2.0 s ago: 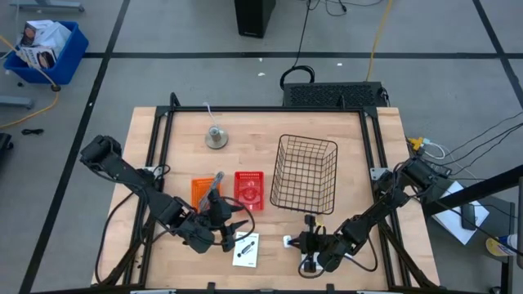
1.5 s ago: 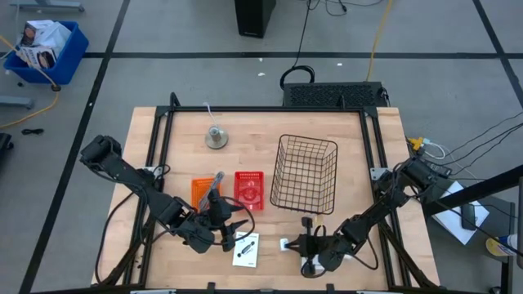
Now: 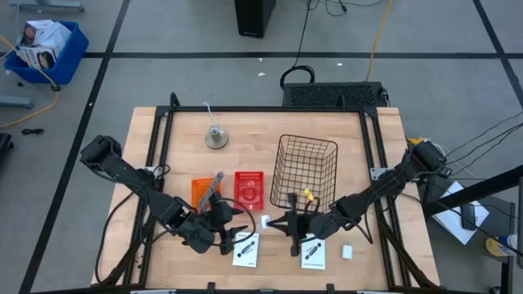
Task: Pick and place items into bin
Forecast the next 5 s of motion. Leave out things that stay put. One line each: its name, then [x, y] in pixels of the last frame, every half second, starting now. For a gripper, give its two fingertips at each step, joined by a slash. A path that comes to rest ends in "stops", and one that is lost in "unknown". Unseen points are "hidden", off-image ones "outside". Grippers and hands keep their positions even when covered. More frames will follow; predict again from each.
white charger block: [266, 221] [263, 216] [259, 215] [257, 216] [257, 216] [257, 216] [255, 211] [254, 205] [252, 200] [249, 192] [246, 184]
robot's left gripper: [244, 213]/[248, 226] [250, 201]/[255, 223] [254, 205]/[258, 226] [255, 205]/[259, 222] [257, 211]/[259, 224] [257, 211]/[259, 223] [256, 208]/[258, 220] [255, 208]/[258, 219] [250, 198]/[254, 209] [242, 186]/[248, 194] [239, 182]/[246, 189]
robot's right gripper: [267, 224]/[267, 224] [266, 220]/[266, 220] [261, 218]/[261, 218] [261, 219]/[261, 219] [261, 220]/[261, 220] [261, 219]/[261, 218] [262, 222]/[261, 218] [264, 226]/[263, 219] [265, 226]/[264, 218] [276, 239]/[275, 231] [283, 240]/[281, 233]

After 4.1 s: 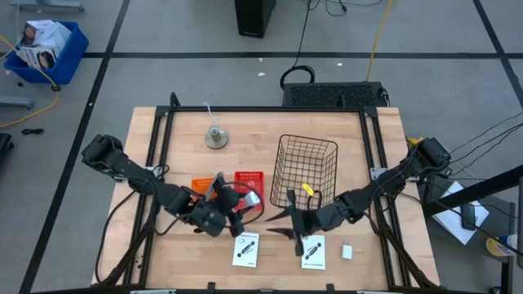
white charger block: [252, 198] [248, 190] [245, 182] [246, 187] [251, 192] [253, 195] stops
robot's left gripper: [249, 196]/[253, 207] [239, 183]/[247, 191] [240, 180]/[247, 188] [247, 185]/[253, 192] [248, 185]/[255, 193] [249, 186]/[259, 199] [262, 196]/[268, 211] [268, 196]/[270, 216] [261, 193]/[258, 215] [260, 197]/[257, 218] [259, 198]/[257, 219]
robot's right gripper: [266, 228]/[265, 221] [279, 240]/[278, 232] [283, 240]/[281, 233] [283, 240]/[281, 233] [283, 240]/[281, 233] [294, 244]/[292, 237] [313, 246]/[312, 239] [332, 256]/[334, 252] [341, 247]/[348, 245] [341, 258]/[355, 254] [342, 256]/[356, 252]

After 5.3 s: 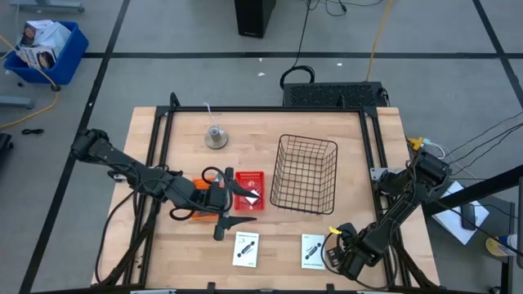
white charger block: hidden hidden hidden [328, 249] [320, 254] [303, 249] [286, 233] [272, 223] [270, 220] [270, 219] [270, 215]
robot's left gripper: [259, 198]/[257, 219] [259, 198]/[257, 218] [258, 203]/[255, 223] [258, 202]/[255, 221] [258, 202]/[255, 221] [258, 198]/[256, 217] [264, 203]/[263, 222] [265, 210]/[263, 230] [265, 204]/[264, 223] stops
robot's right gripper: [342, 256]/[354, 252] [344, 256]/[351, 253] [336, 256]/[342, 252] [334, 256]/[338, 251] [319, 266]/[321, 258] [299, 258]/[299, 248] [281, 233]/[283, 224] [269, 225]/[271, 214] [266, 226]/[267, 215] [266, 226]/[267, 215] [266, 220]/[268, 210]

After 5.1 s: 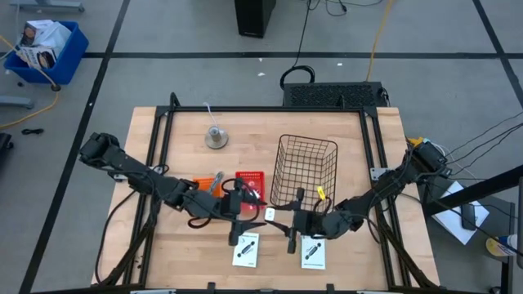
white charger block: [270, 214] [267, 212] [267, 211] [267, 210] [260, 191] [248, 181] [247, 183] stops
robot's left gripper: [268, 204]/[267, 223] [271, 201]/[270, 219] [270, 204]/[270, 219] [270, 204]/[270, 215] [263, 187]/[265, 197] [245, 175]/[251, 182] [245, 181]/[251, 188] [247, 183]/[253, 191] [258, 194]/[262, 203] [262, 208]/[263, 220] [265, 224]/[264, 237]
robot's right gripper: [265, 219]/[267, 209] [263, 218]/[265, 208] [263, 219]/[265, 209] [264, 221]/[266, 209] [273, 233]/[274, 219] [282, 239]/[284, 225] [282, 239]/[284, 225] [283, 240]/[285, 227] [291, 249]/[293, 235] [296, 257]/[297, 243] [309, 273]/[308, 258]

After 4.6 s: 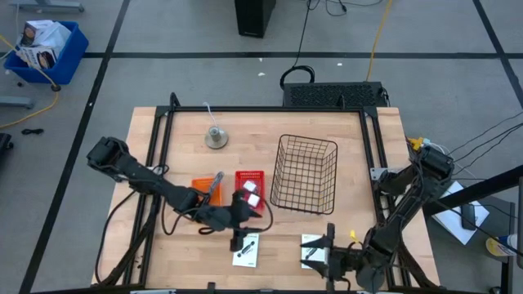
flat white product box: [246, 249] [246, 249] [246, 249] [246, 249] [246, 249] [246, 249] [246, 249] [246, 249] [243, 250] [235, 253] [232, 254]
robot's left gripper: [263, 216]/[263, 229] [266, 225]/[264, 238] [267, 226]/[265, 239] [268, 224]/[267, 235] [270, 237]/[271, 245] [273, 234]/[275, 242] [278, 238]/[281, 243] [282, 248]/[285, 254] [287, 248]/[292, 254] [288, 247]/[293, 251] [295, 255]/[300, 259]
robot's right gripper: [300, 260]/[300, 246] [310, 272]/[309, 257] [314, 268]/[314, 255] [323, 271]/[324, 265] [329, 266]/[332, 259] [329, 263]/[332, 258] [326, 258]/[329, 253] stops

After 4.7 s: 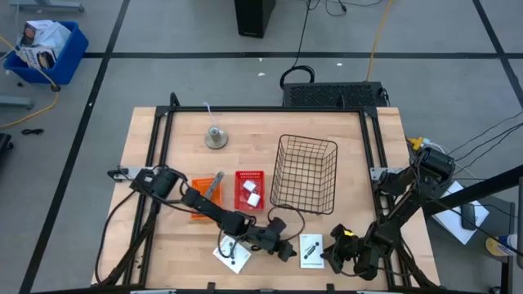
flat white product box: [311, 251] [309, 251] [308, 252] [306, 255] [305, 261] [305, 262] [304, 262] [303, 263] [303, 265] [302, 263] [300, 259]
robot's left gripper: [290, 250]/[296, 254] [294, 252]/[300, 256] [295, 248]/[301, 252] [301, 257]/[306, 261] [298, 266]/[303, 272] [287, 272]/[292, 278] [284, 263]/[286, 267] [289, 256]/[291, 260] [288, 259]/[291, 262] [290, 258]/[292, 261] [289, 254]/[291, 258]
robot's right gripper: [321, 257]/[324, 253] [324, 257]/[328, 253] [317, 257]/[321, 253] [309, 255]/[312, 251] [313, 265]/[315, 261] [316, 267]/[318, 263] [318, 262]/[321, 259] [313, 262]/[315, 258] [306, 262]/[308, 258] [308, 259]/[308, 258] [310, 258]/[310, 258]

